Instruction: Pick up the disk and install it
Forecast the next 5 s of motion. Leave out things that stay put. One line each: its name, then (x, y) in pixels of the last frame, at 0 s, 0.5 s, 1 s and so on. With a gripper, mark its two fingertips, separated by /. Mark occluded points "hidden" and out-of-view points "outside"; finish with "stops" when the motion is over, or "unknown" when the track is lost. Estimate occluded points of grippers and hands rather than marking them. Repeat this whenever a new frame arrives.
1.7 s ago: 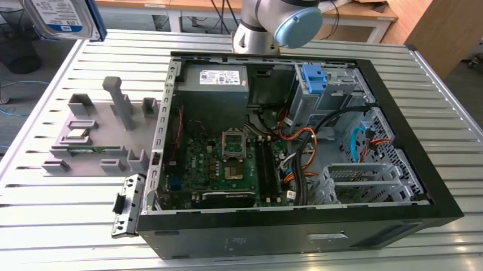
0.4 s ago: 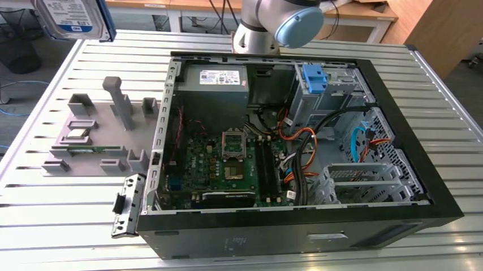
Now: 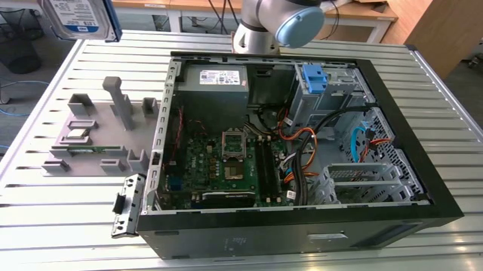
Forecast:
hard disk in blue caddy: (76, 11) (82, 11) (84, 12) (85, 14) (85, 17) (85, 19) (85, 20) (90, 20) (97, 21) (105, 21) (115, 21)

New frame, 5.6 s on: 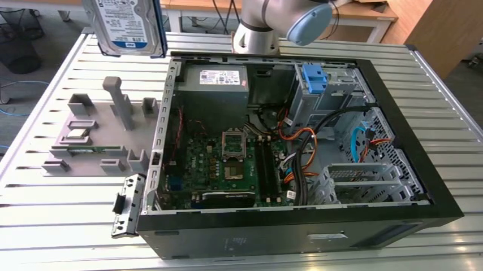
hard disk in blue caddy: (123, 21) (127, 21) (131, 21) (133, 21) (135, 21) (138, 21) (140, 21) (143, 21) (147, 21) (151, 21) (155, 21)

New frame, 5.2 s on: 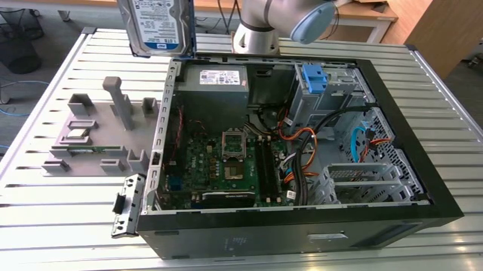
hard disk in blue caddy: (156, 21) (161, 21) (165, 21) (171, 21) (175, 21) (179, 22) (184, 22) (188, 22) (193, 22) (198, 22) (204, 22)

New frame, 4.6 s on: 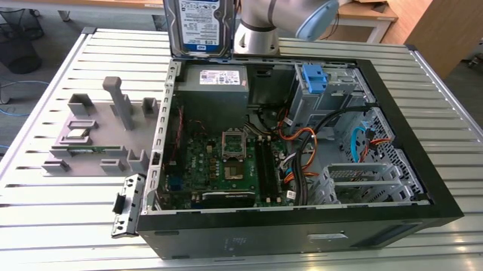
hard disk in blue caddy: (199, 22) (205, 22) (210, 22) (215, 22) (220, 22) (225, 23) (230, 23) (235, 23) (239, 23) (244, 23) (248, 23)
gripper: outside outside outside outside outside outside outside outside outside outside outside/(249, 0)

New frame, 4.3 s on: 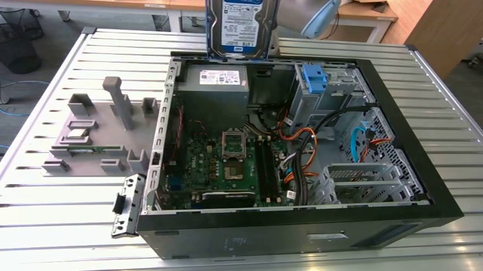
hard disk in blue caddy: (242, 23) (246, 23) (250, 23) (255, 23) (260, 23) (265, 23) (271, 23) (275, 23) stops
gripper: outside outside/(247, 0) outside/(252, 0) outside/(256, 0) outside/(261, 1) outside/(266, 1) outside/(272, 1) outside/(278, 1) outside/(281, 2) stops

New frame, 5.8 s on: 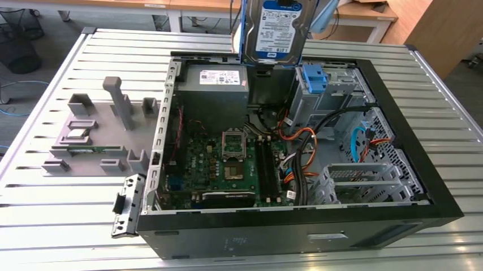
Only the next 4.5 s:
hard disk in blue caddy: (278, 27) (279, 28) (279, 29) (280, 29) (281, 30) (283, 30) (285, 31) stops
gripper: outside/(282, 6) outside/(283, 6) outside/(283, 7) outside/(283, 8) outside/(284, 8) (284, 1)/(287, 9) (286, 1)/(288, 9) stops

